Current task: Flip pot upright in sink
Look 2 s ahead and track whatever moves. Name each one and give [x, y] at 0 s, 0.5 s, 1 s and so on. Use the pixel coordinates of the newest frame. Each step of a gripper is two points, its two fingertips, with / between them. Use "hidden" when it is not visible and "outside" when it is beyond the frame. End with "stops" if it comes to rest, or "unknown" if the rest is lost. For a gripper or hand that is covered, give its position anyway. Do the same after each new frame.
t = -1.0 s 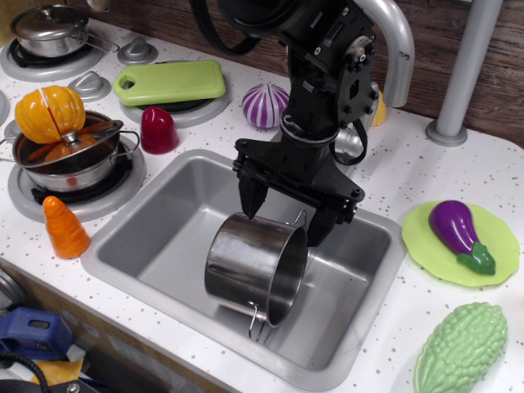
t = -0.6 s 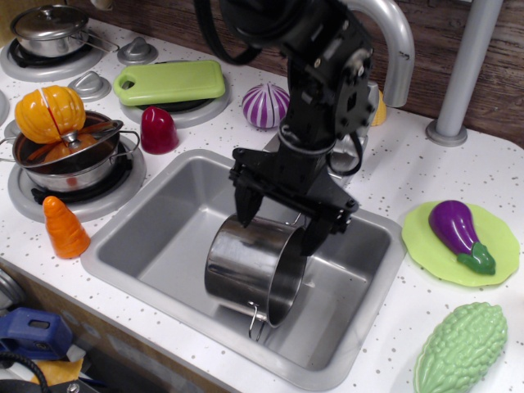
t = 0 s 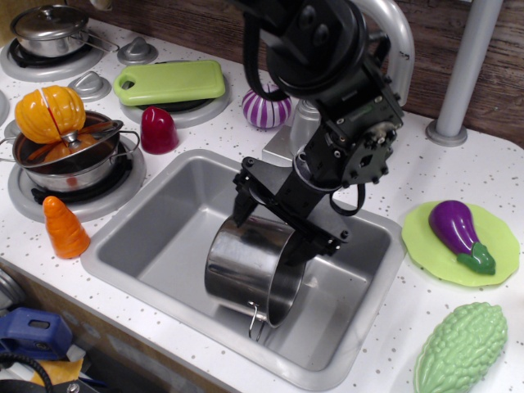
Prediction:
steel pot with wire handles: [256, 270] [253, 268] [247, 264] [275, 279] [267, 280]
black robot gripper: [237, 226]/[287, 264] [227, 226]/[274, 264] [219, 223]/[260, 256] [230, 243]/[248, 255] [216, 241]/[229, 255]

